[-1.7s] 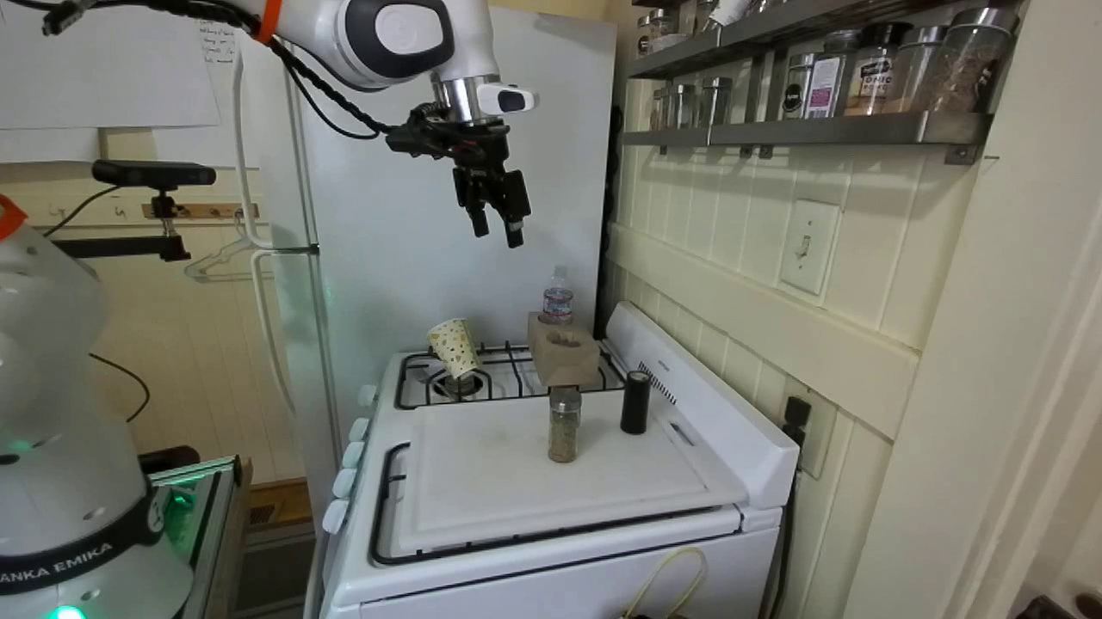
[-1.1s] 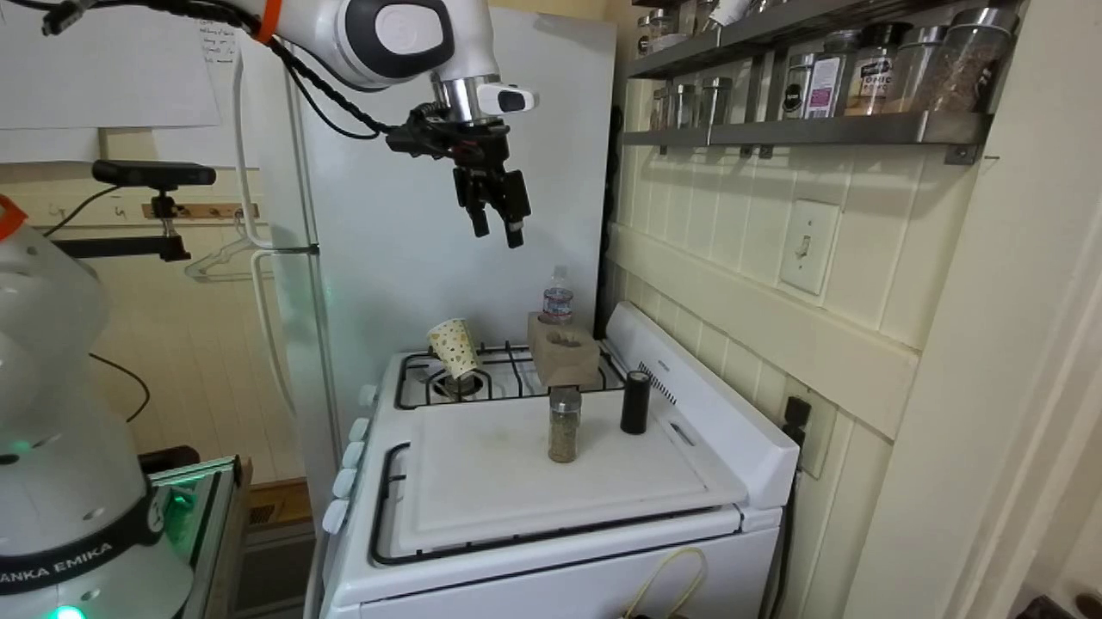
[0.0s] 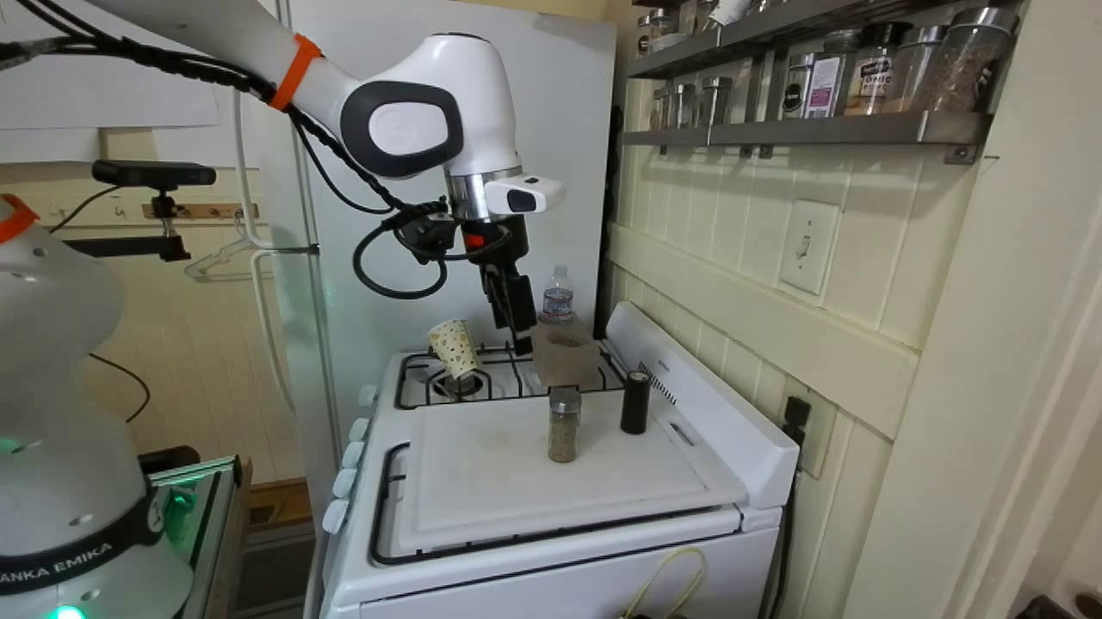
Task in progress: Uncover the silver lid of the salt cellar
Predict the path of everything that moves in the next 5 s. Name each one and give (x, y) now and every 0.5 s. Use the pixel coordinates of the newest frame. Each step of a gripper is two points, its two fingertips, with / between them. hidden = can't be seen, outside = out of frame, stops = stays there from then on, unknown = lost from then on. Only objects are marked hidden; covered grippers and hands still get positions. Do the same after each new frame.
gripper: (524, 353)/(504, 329) (527, 357)/(507, 332) (545, 360)/(524, 334) (558, 377)/(536, 350) (563, 393)/(544, 368) (563, 407)/(545, 382) (572, 410)/(553, 387) (579, 409)/(559, 385) (576, 410)/(559, 389) stops

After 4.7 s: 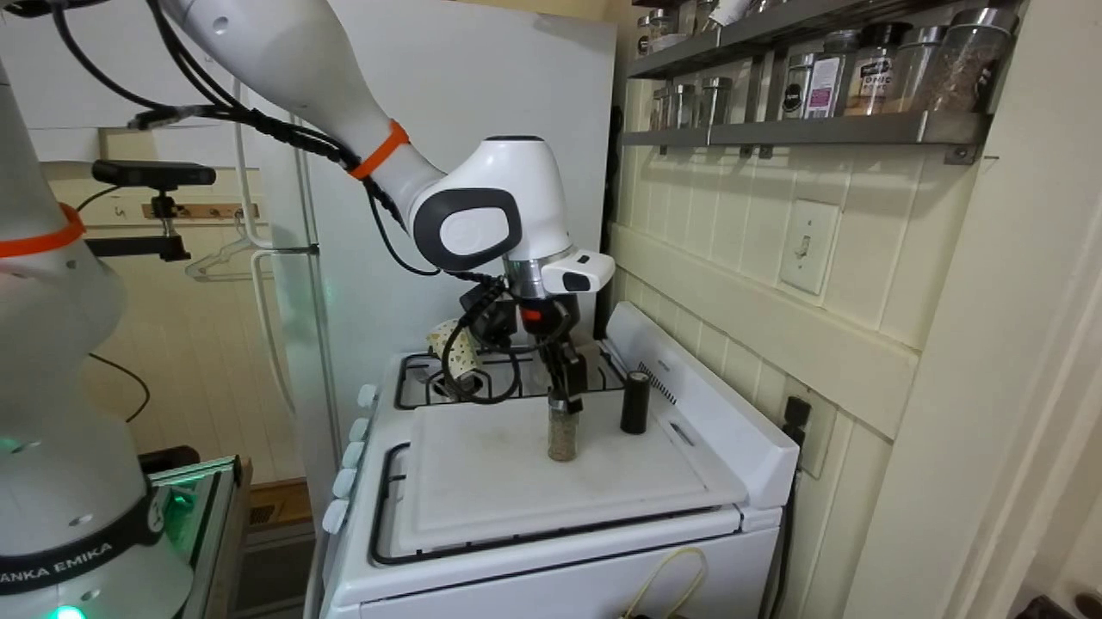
silver lid: (563, 401) (567, 401) (575, 380) (567, 380) (560, 380) (551, 382) (548, 386) (555, 386) (559, 382) (551, 379) (540, 383)
glass salt cellar: (561, 428) (565, 428) (575, 407) (566, 407) (557, 406) (548, 408) (545, 412) (554, 412) (559, 407) (551, 403) (538, 408)
gripper: (575, 410)/(563, 395) (578, 410)/(565, 394) (586, 388)/(573, 372) (582, 377)/(567, 363) (575, 378)/(560, 363) (561, 392)/(547, 375) (559, 396)/(544, 380) (565, 396)/(550, 381) (571, 386)/(552, 373) (565, 386)/(544, 373) (550, 386)/(528, 373)

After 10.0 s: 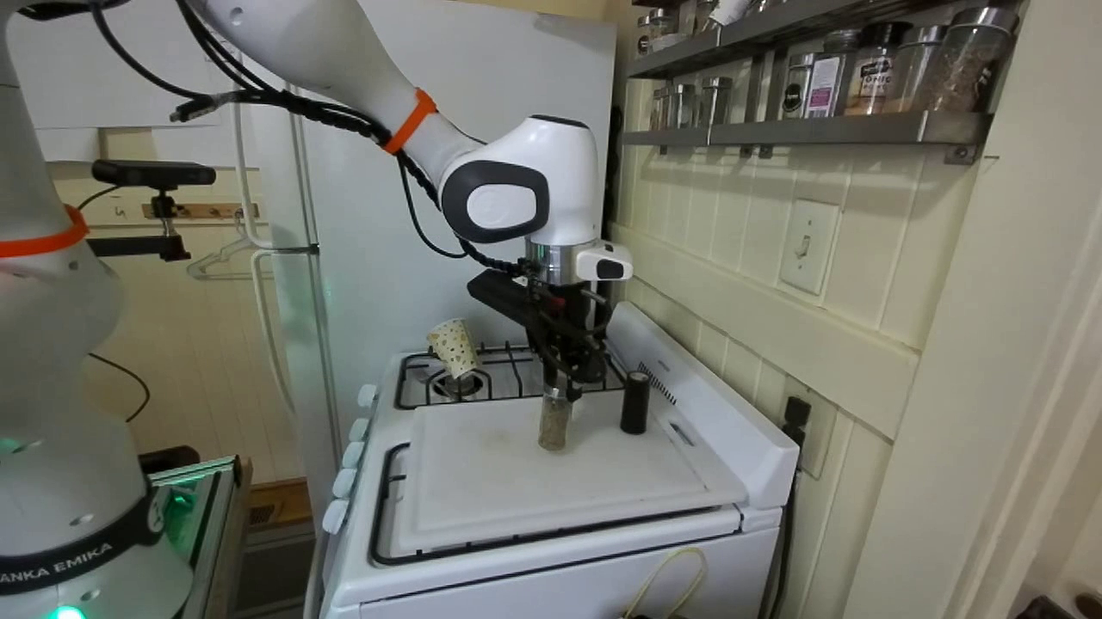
silver lid: (558, 392) (577, 390) stops
glass salt cellar: (554, 420) (574, 419) stops
gripper: (573, 399)/(552, 385) (590, 398)/(571, 385) (597, 396)/(570, 379) (600, 393)/(572, 376) (602, 382)/(573, 371) (589, 382)/(559, 372) (592, 386)/(563, 378) (593, 387)/(564, 379) (594, 383)/(560, 375) stops

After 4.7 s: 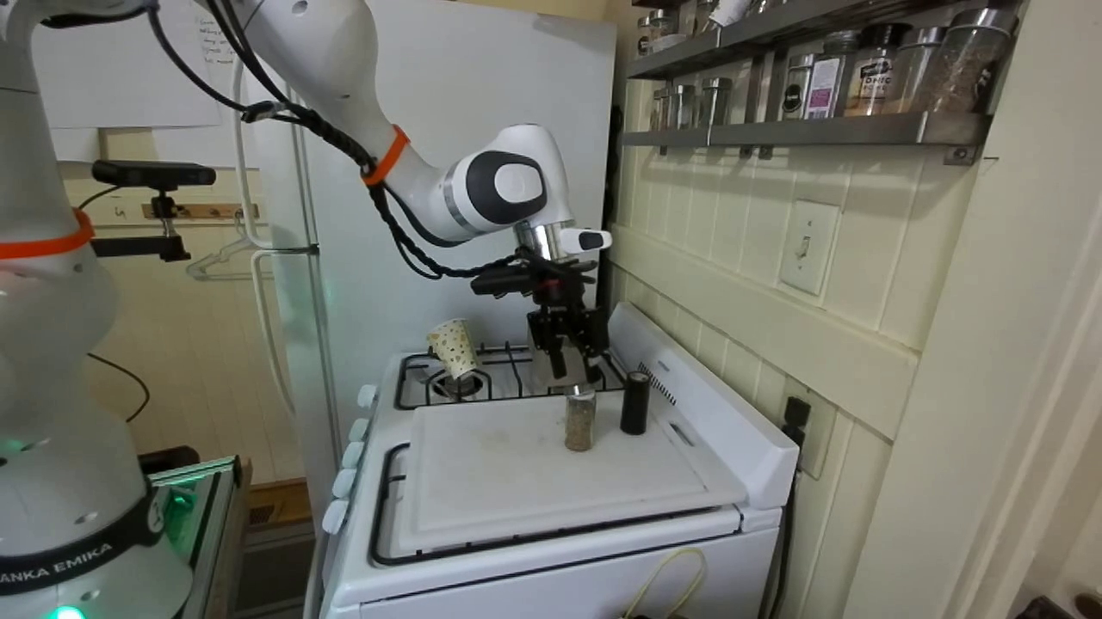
silver lid: (580, 390) (580, 390) (580, 390) (580, 389) (581, 388) (582, 365) (547, 327) (506, 353) (497, 393) (501, 415) (505, 428)
gripper: (595, 380)/(563, 377) (595, 379)/(562, 378) (592, 385)/(562, 385) (592, 390)/(565, 391) (591, 391)/(570, 392) (596, 374)/(575, 375) (556, 328)/(536, 323) (507, 357)/(490, 345) (496, 404)/(482, 389) (512, 431)/(497, 415) (523, 442)/(498, 419)

